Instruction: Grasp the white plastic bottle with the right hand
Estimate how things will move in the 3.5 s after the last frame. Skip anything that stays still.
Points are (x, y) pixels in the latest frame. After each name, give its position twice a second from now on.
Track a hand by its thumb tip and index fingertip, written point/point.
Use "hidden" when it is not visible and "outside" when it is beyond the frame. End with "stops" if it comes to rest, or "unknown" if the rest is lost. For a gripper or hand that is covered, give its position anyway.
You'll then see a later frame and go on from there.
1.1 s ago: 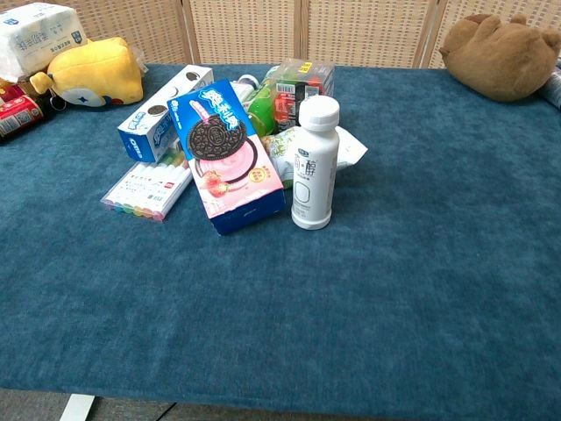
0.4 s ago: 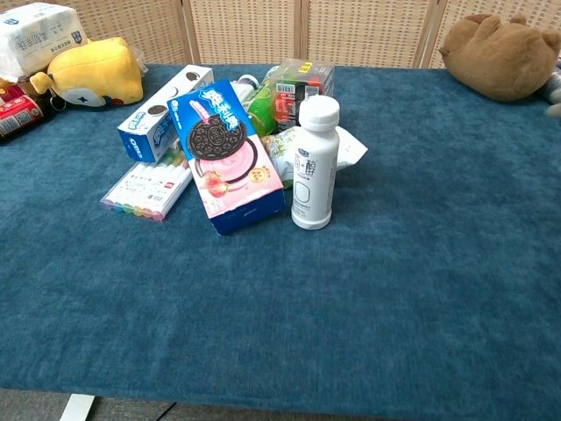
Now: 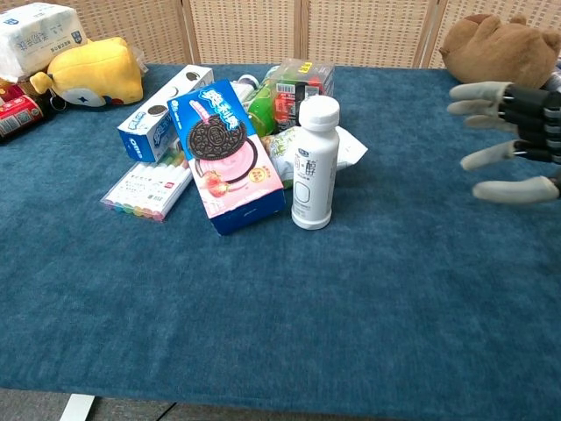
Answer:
white plastic bottle: (315, 164) (315, 164) (315, 164) (315, 164) (315, 164) (324, 182) (327, 156) (302, 54)
right robot hand: (474, 190)/(451, 93) (402, 183)/(390, 97) (343, 175)/(337, 85) (313, 180)/(310, 91) (293, 183)/(297, 96) (288, 182)/(295, 148) (290, 153)/(304, 126) (257, 40)/(277, 12)

